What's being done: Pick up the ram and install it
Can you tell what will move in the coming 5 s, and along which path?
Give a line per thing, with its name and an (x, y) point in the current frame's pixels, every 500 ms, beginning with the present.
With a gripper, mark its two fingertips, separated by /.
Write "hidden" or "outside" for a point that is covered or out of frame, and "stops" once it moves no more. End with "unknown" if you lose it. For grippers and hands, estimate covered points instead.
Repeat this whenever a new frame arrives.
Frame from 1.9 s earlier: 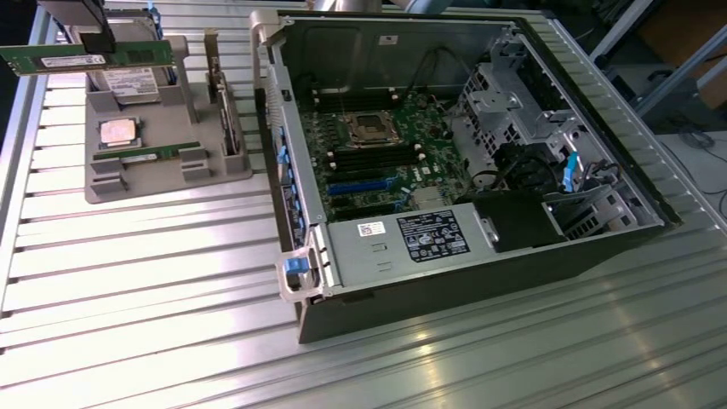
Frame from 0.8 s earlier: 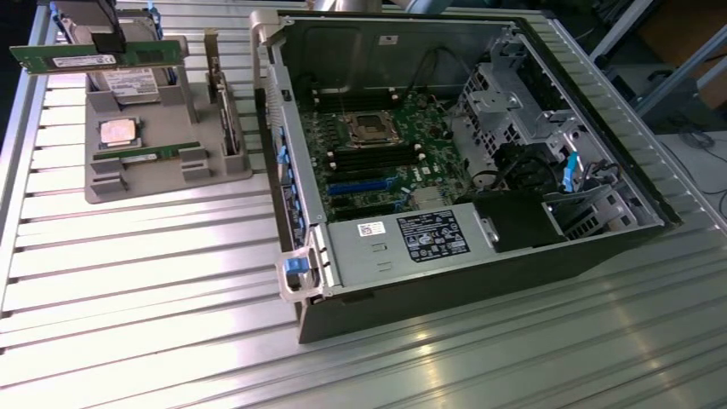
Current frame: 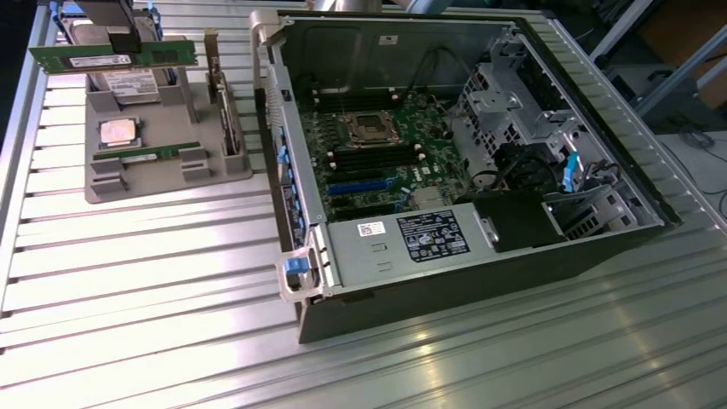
green RAM stick: (116, 57) (125, 57) (132, 57) (140, 57) (149, 57) (157, 57) (166, 57) (174, 57) (183, 57) (193, 57) (203, 57)
black robot gripper: (127, 53)/(129, 48) (135, 53)/(137, 48) (142, 53)/(145, 48) (151, 53)/(153, 48) (160, 53)/(161, 48) (168, 53)/(170, 48) (176, 53)/(177, 48) (184, 53)/(185, 48) (193, 53)/(194, 48) (203, 53)/(204, 48) (214, 53)/(215, 48)

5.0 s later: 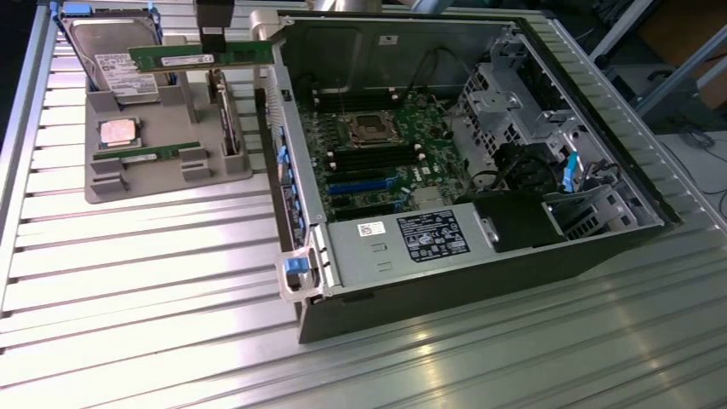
green RAM stick: (203, 57) (211, 57) (219, 56) (226, 56) (232, 56) (239, 56) (245, 56) (253, 56) (258, 56) (265, 56) (273, 56)
black robot gripper: (214, 53)/(215, 48) (222, 53)/(223, 48) (230, 53)/(230, 47) (237, 52)/(237, 47) (244, 52)/(244, 47) (251, 52)/(251, 47) (258, 52)/(258, 47) (266, 52)/(266, 47) (271, 52)/(271, 47) (278, 52)/(277, 47) (286, 52)/(285, 47)

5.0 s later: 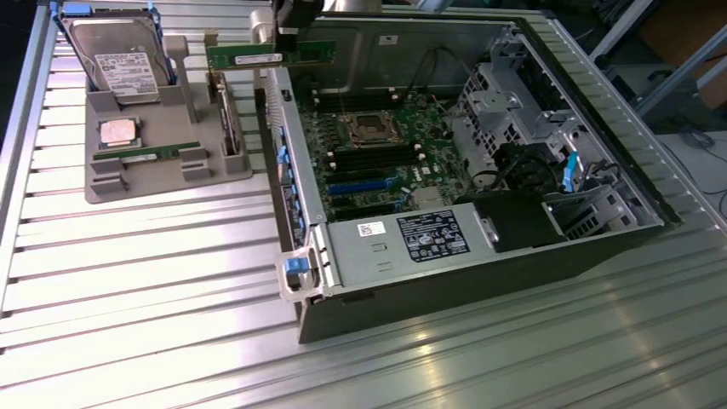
green RAM stick: (273, 56) (281, 55) (290, 55) (297, 55) (306, 55) (313, 55) (319, 55) (325, 55) (332, 55) (337, 55) (343, 55)
black robot gripper: (286, 52)/(285, 47) (294, 52)/(293, 47) (303, 52)/(302, 47) (311, 52)/(310, 47) (319, 52)/(318, 47) (326, 52)/(325, 47) (332, 52)/(331, 47) (339, 52)/(338, 47) (346, 52)/(345, 47) (352, 51)/(351, 47) (357, 51)/(356, 47)

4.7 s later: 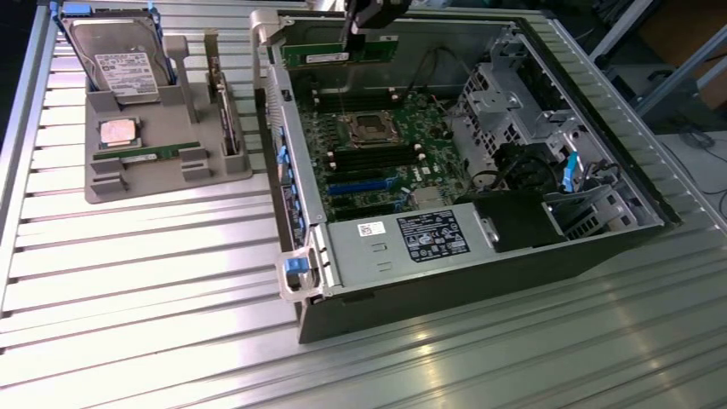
green RAM stick: (340, 55) (345, 55) (350, 55) (355, 55) (359, 55) (364, 55) (369, 55) (373, 55) (378, 55) (383, 55) (388, 55)
black robot gripper: (354, 51)/(353, 47) (360, 51)/(358, 47) (365, 51)/(363, 47) (369, 51)/(368, 47) (374, 51)/(372, 47) (379, 51)/(376, 47) (383, 51)/(381, 47) (388, 51)/(386, 47) (392, 51)/(390, 47) (398, 51)/(395, 47) (403, 51)/(400, 47)

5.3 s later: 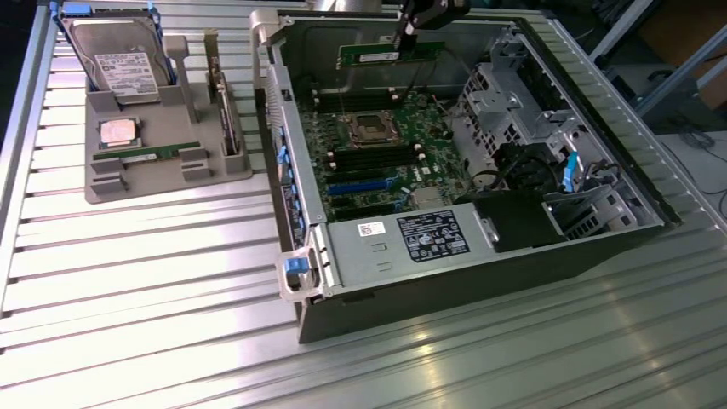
green RAM stick: (391, 55) (397, 55) (405, 55) (416, 55) (426, 55) (437, 55) (443, 55) (442, 57) (441, 59) stops
black robot gripper: (406, 51)/(403, 47) (411, 51)/(409, 47) (419, 51)/(417, 47) (429, 51)/(427, 47) (440, 51)/(438, 47) (450, 51)/(448, 47) (456, 52)/(454, 47) (455, 53)/(453, 49) (454, 55)/(452, 51) stops

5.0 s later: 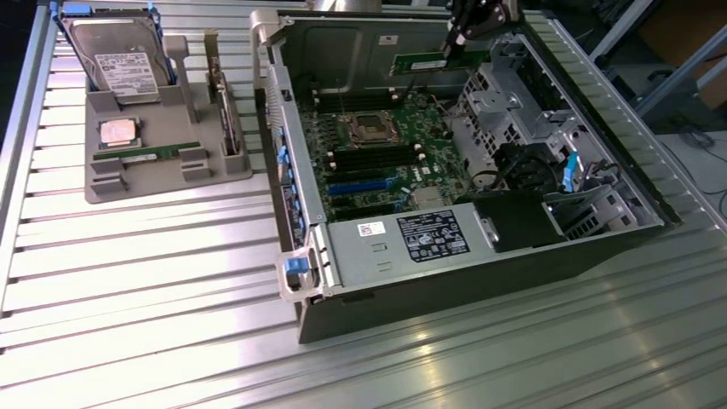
green RAM stick: (438, 62) (438, 65) (437, 67) (436, 69) (435, 71) (435, 72) (434, 74) stops
black robot gripper: (452, 59)/(450, 55) (451, 62)/(448, 57) (450, 64)/(448, 59) (449, 66)/(446, 61) (448, 68)/(446, 63) (447, 69)/(445, 64) (446, 71)/(444, 66) (446, 72)/(443, 68) stops

